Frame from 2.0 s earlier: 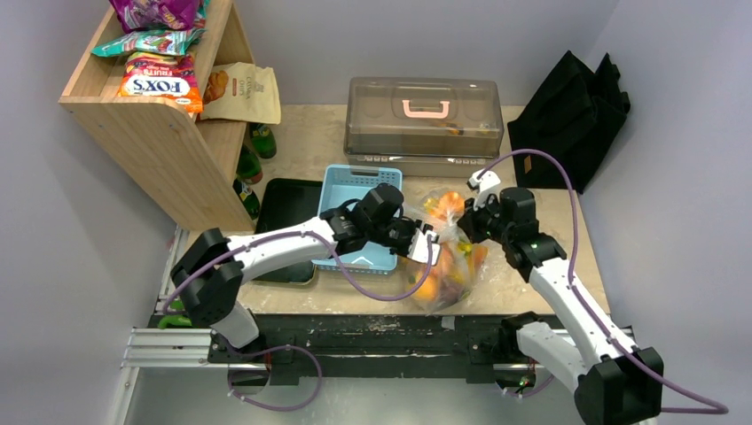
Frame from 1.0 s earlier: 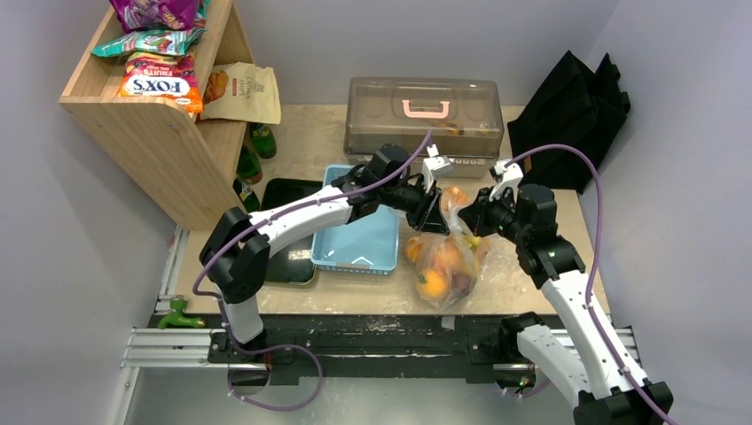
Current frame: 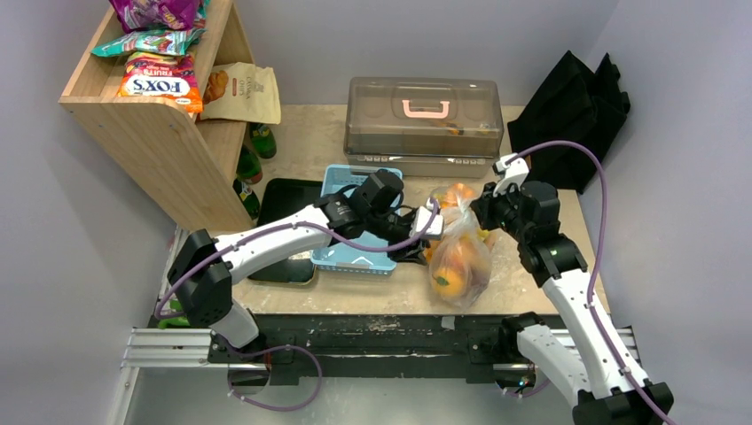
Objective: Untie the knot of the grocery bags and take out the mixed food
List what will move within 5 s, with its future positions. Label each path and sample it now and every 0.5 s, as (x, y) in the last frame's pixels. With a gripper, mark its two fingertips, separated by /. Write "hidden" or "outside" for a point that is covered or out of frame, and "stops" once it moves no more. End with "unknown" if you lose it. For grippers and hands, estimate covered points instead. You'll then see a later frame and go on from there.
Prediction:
braided bread loaf: (458, 211) (460, 221) (460, 219) (459, 219) (458, 223) (455, 225) (452, 226) (450, 228) (448, 229) (450, 238) (450, 236)
yellow bananas: (479, 239) (480, 240) (479, 242) (475, 248) (473, 257) (470, 258) (470, 257) (470, 255) stops
robot's left gripper: (429, 250)/(428, 263) (461, 220)/(467, 236) (461, 236)/(461, 236) (444, 242)/(444, 242) (433, 244)/(433, 244) (429, 251)/(429, 251) (431, 250)/(431, 250) (427, 242)/(427, 242) (437, 189)/(434, 212) (463, 220)/(462, 233) (459, 212)/(459, 218)
robot's right gripper: (471, 203)/(471, 203) (471, 203)/(471, 203) (476, 205)/(476, 205) (490, 207)/(490, 207) (488, 221)/(488, 221) (480, 221)/(500, 196) (465, 234)/(473, 204) (466, 222)/(466, 222) (479, 213)/(479, 213) (476, 217)/(476, 217) (475, 219)/(475, 219)

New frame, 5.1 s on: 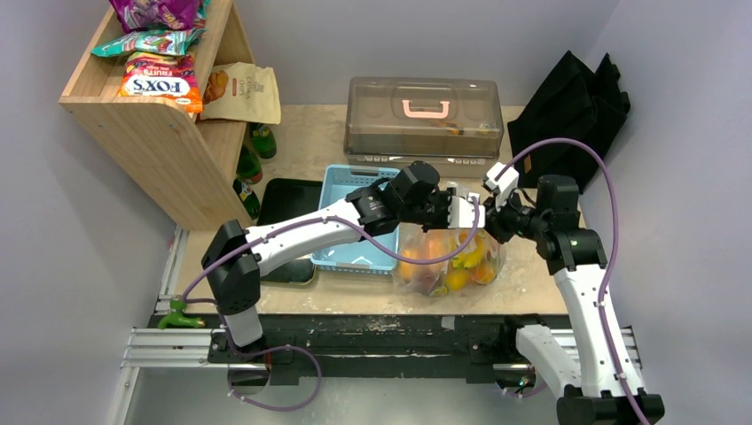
clear plastic grocery bag: (450, 254) (455, 255) (455, 254) (455, 253) (458, 247) (462, 242) (459, 244) (478, 227) (495, 213) (480, 229) (479, 232)
braided bread loaf: (450, 236) (457, 231) (458, 231) (459, 230) (467, 227) (476, 224) (469, 224) (486, 207) (500, 194) (484, 221) (484, 222)
yellow bananas: (471, 251) (476, 250) (478, 249) (478, 250) (480, 248) (483, 246) (481, 248) (498, 237) (512, 228) (496, 245) (494, 245)
robot's left gripper: (458, 215)/(458, 215) (425, 231)/(425, 231) (410, 245)/(410, 245) (419, 236)/(419, 236) (420, 229)/(420, 229) (431, 211)/(431, 211) (428, 217)/(428, 217) (429, 221)/(429, 221) (444, 210)/(444, 210) (434, 198)/(435, 236) (485, 191)/(479, 235)
robot's right gripper: (475, 219)/(475, 219) (500, 213)/(500, 213) (512, 213)/(519, 210) (486, 227)/(506, 201) (513, 177)/(513, 177) (511, 191)/(534, 172) (501, 227)/(518, 204) (495, 206)/(495, 206) (531, 158)/(531, 158) (512, 198)/(512, 198) (511, 199)/(511, 199)

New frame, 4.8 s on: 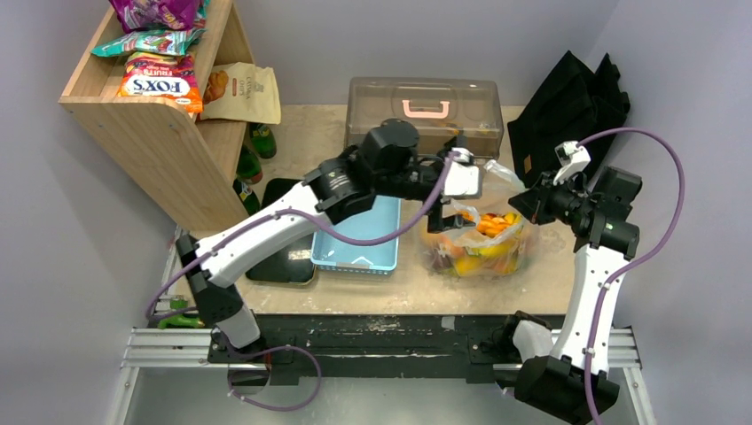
clear plastic grocery bag: (479, 231) (477, 235) (474, 240) (469, 242) (471, 239) (472, 238) (467, 223) (466, 222) (470, 225) (470, 230) (464, 230)
braided bread loaf: (484, 222) (481, 223) (478, 224) (474, 225) (478, 221) (477, 219) (471, 214) (471, 213) (471, 215) (465, 219) (457, 221)
yellow bananas: (495, 245) (492, 244) (489, 242) (487, 241) (490, 240) (489, 239) (483, 232) stops
robot's left gripper: (477, 175)/(476, 223) (428, 259)/(427, 261) (413, 257)/(407, 273) (457, 168)/(462, 207) (464, 201)/(468, 234) (443, 195)/(443, 195) (427, 160)/(427, 160) (440, 150)/(451, 182) (456, 224)/(454, 243) (409, 264)/(409, 266) (387, 262)/(383, 274)
robot's right gripper: (511, 200)/(511, 200) (513, 194)/(513, 194) (508, 190)/(510, 190) (511, 204)/(535, 199) (532, 208)/(538, 207) (541, 218)/(541, 218) (543, 227)/(543, 227) (512, 209)/(544, 194) (483, 167)/(511, 150) (493, 194)/(505, 186) (496, 187)/(496, 187)

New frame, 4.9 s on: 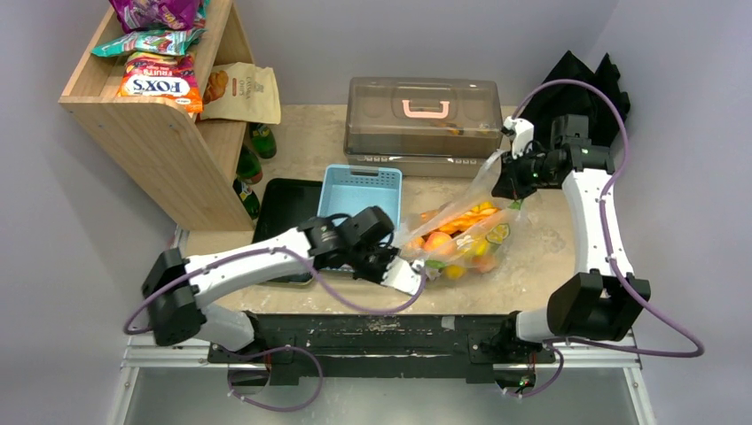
clear plastic grocery bag: (464, 231) (465, 225) (465, 232) (462, 244) (462, 249) (464, 251) stops
braided bread loaf: (458, 221) (452, 223) (460, 229) (467, 243) (468, 253) (469, 258) (472, 264) (474, 267) (469, 261) (476, 244) (479, 199)
yellow bananas: (485, 234) (488, 232) (493, 240) (491, 253) (491, 262) (492, 265) (492, 268) (488, 274) stops
bunch of red fruit: hidden (466, 211) (478, 214) (483, 228) (484, 234) (484, 236) (483, 238) (486, 244) (486, 245) (483, 244) (482, 240)
robot's left gripper: (387, 276)/(386, 277) (388, 230)/(386, 266) (408, 202)/(409, 223) (464, 228)/(462, 243) (472, 240)/(463, 271) (475, 258)/(475, 258) (485, 228)/(475, 257) (478, 245)/(462, 270) (472, 260)/(468, 263) (479, 246)/(478, 247) (488, 205)/(488, 206)
robot's right gripper: (494, 193)/(494, 193) (502, 170)/(502, 170) (503, 178)/(503, 178) (502, 201)/(502, 201) (501, 210)/(501, 210) (500, 214)/(500, 214) (499, 217)/(499, 217) (500, 227)/(500, 227) (499, 229)/(499, 229) (499, 223)/(499, 223) (499, 215)/(499, 215)

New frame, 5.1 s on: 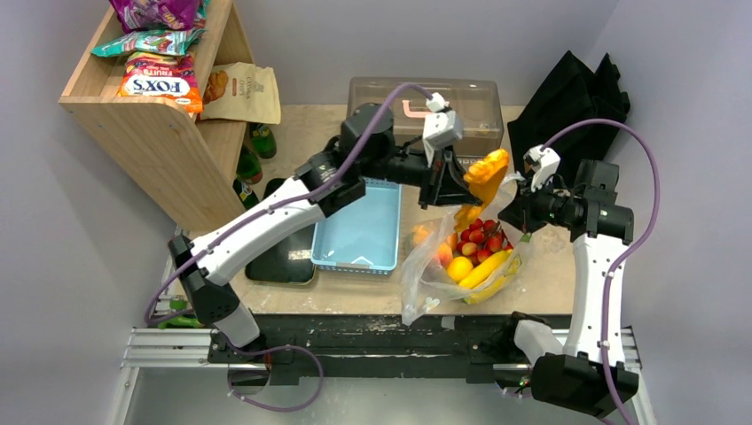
braided bread loaf: (479, 188) (296, 155) (273, 222) (275, 226) (280, 227) stops
robot's left gripper: (481, 196)/(481, 197) (302, 159)/(302, 159) (275, 227)/(275, 227) (284, 224)/(286, 224) (273, 219)/(302, 219) (359, 194)/(373, 218) (460, 262)/(458, 271) (417, 254)/(417, 257) (432, 236)/(429, 255) (461, 240)/(457, 265) (451, 233)/(446, 260)
robot's right gripper: (499, 215)/(499, 215) (499, 214)/(499, 214) (498, 215)/(498, 215) (501, 218)/(501, 218) (501, 220)/(501, 220) (500, 228)/(500, 228) (502, 236)/(502, 236) (503, 237)/(503, 237) (503, 236)/(503, 236) (499, 227)/(499, 227) (495, 224)/(495, 224)

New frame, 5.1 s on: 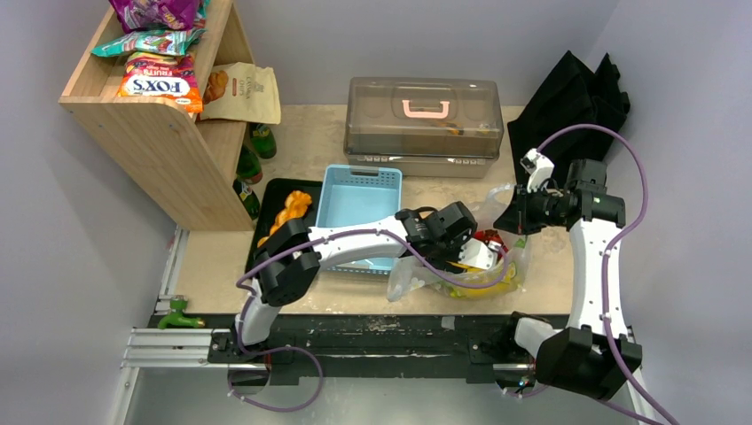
yellow bananas: (482, 278) (479, 278) (478, 276) (472, 273) (472, 271) (494, 266) (491, 277) (491, 276) (485, 275) stops
robot's left gripper: (449, 233)/(444, 260) (447, 205)/(447, 237) (467, 243)/(466, 247) (435, 216)/(432, 241) (435, 230)/(432, 254) (447, 258)/(439, 278) (452, 223)/(452, 242) (440, 232)/(435, 250) (445, 236)/(434, 249) (441, 243)/(441, 243) (468, 232)/(468, 232)
robot's right gripper: (495, 224)/(495, 224) (496, 216)/(496, 216) (494, 210)/(494, 210) (495, 213)/(495, 213) (502, 209)/(502, 209) (502, 210)/(502, 210) (501, 230)/(501, 230) (500, 229)/(500, 229) (497, 224)/(497, 224) (498, 222)/(498, 222) (498, 216)/(498, 216)

